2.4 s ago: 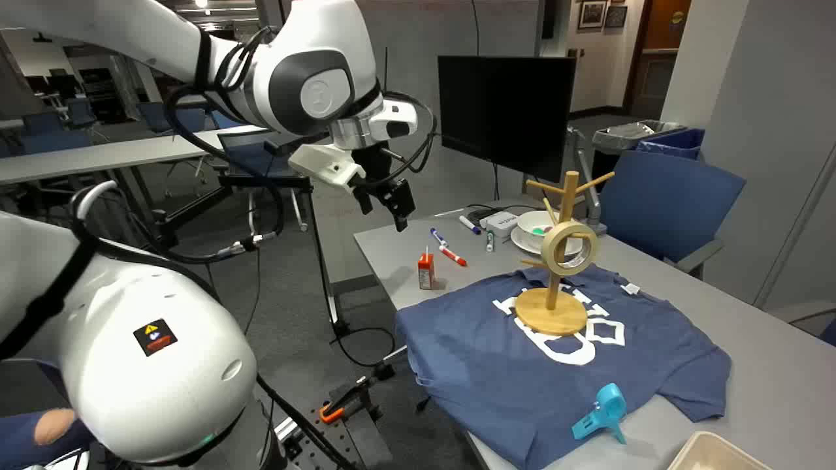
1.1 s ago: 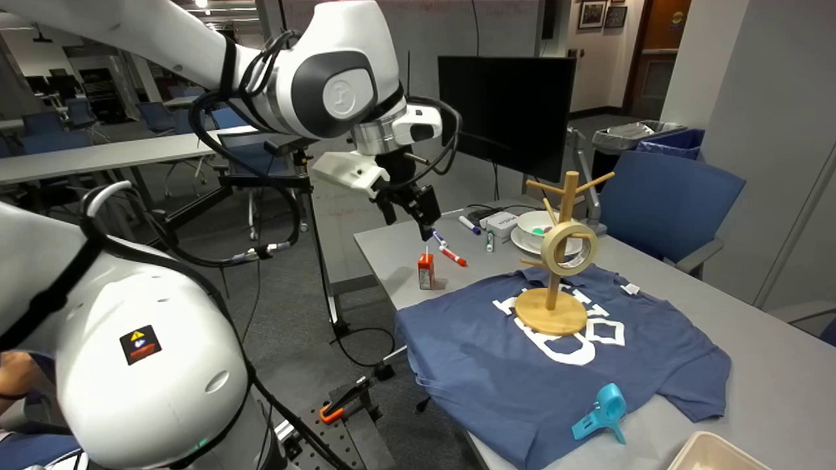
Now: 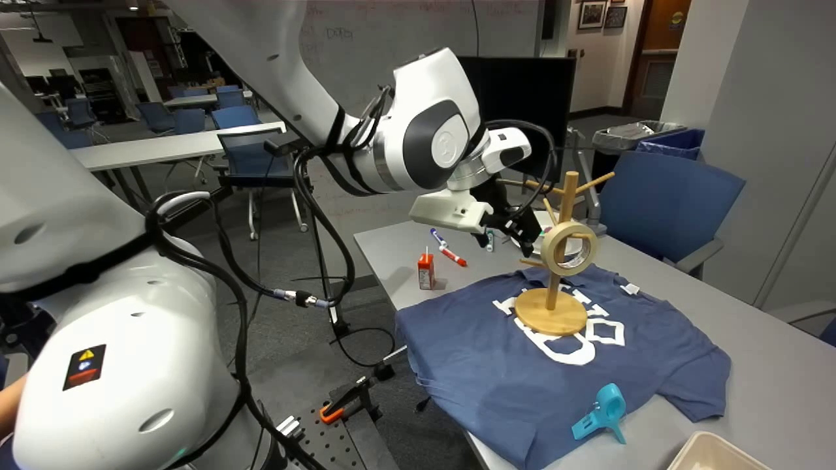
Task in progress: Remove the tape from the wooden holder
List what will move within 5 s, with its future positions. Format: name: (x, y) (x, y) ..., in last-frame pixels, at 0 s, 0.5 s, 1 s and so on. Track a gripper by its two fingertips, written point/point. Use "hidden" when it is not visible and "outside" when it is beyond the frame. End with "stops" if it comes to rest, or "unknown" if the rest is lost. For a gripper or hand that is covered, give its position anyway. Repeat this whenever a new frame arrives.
gripper: (527, 252)/(486, 243) (529, 252)/(489, 244) (537, 253)/(496, 245) (567, 245)/(525, 236) (562, 253)/(524, 240) (573, 253)/(535, 241) (567, 261)/(547, 254) (558, 258)/(554, 257) (559, 253)/(555, 252) (569, 241)/(565, 241) (574, 234)/(570, 234)

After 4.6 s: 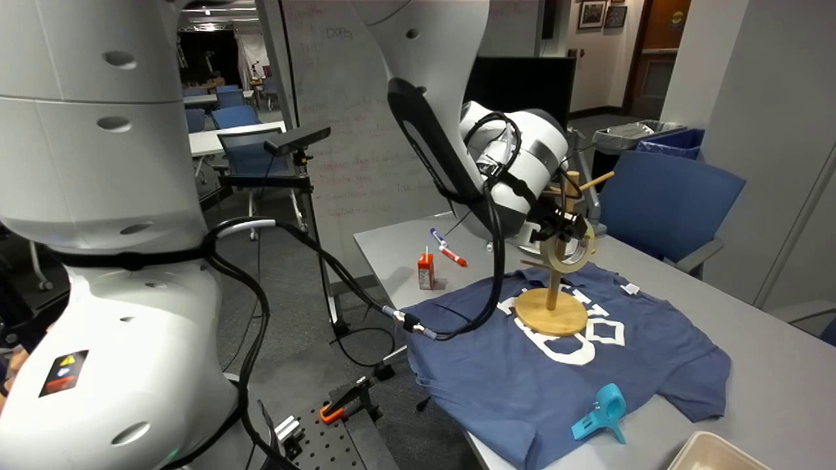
roll of beige masking tape: (570, 245) (574, 243) (579, 241) (577, 249) (551, 298) (527, 344) (530, 348) (537, 356) stops
gripper: (570, 240)/(567, 239) (575, 232)/(571, 232) (591, 224)/(587, 224) (588, 244)/(584, 244) (560, 314)/(557, 312) (546, 350)/(543, 346) (548, 355)/(545, 352) (559, 372)/(544, 355) (578, 383)/(547, 353) (567, 362)/(536, 335) (529, 393)/(504, 359)

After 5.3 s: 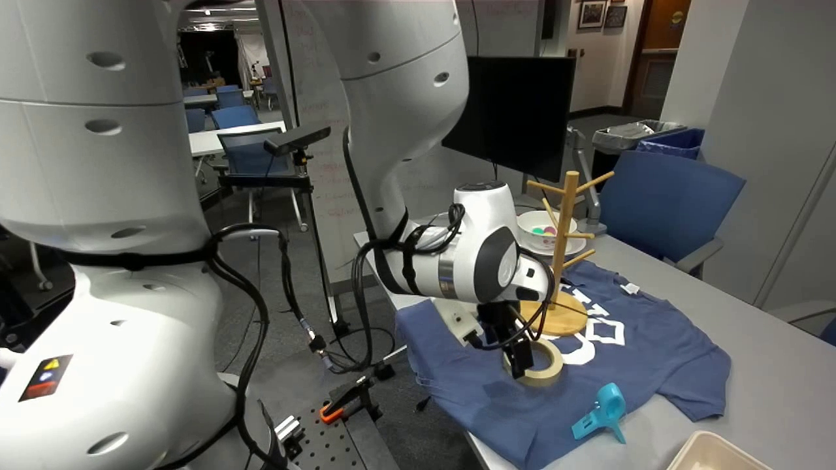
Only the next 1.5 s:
gripper: (517, 374)/(492, 343) (524, 308)/(493, 288) (520, 249)/(487, 238) (517, 243)/(484, 233)

